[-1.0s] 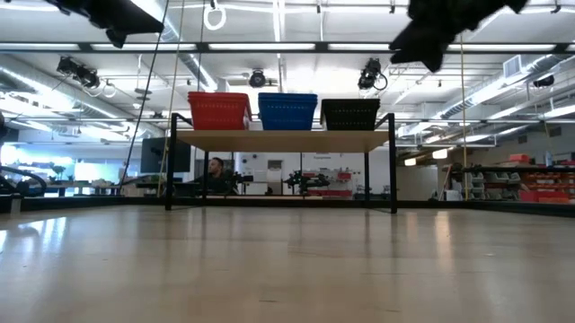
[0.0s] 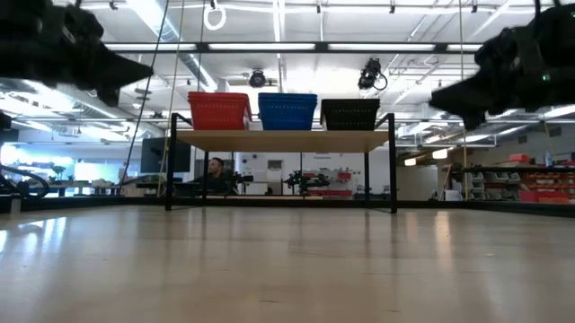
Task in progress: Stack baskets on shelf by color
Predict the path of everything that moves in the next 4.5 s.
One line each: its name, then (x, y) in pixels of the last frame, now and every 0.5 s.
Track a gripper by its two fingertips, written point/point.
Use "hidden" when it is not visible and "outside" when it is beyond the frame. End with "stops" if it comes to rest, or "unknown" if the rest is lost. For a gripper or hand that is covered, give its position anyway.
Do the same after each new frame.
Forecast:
robot's left gripper: (153, 73)/(152, 73) (154, 87)/(154, 87) stops
robot's right gripper: (431, 89)/(426, 98) (435, 102)/(434, 104) (435, 98)/(435, 99) (435, 68)/(435, 68) (434, 94)/(434, 94) stops

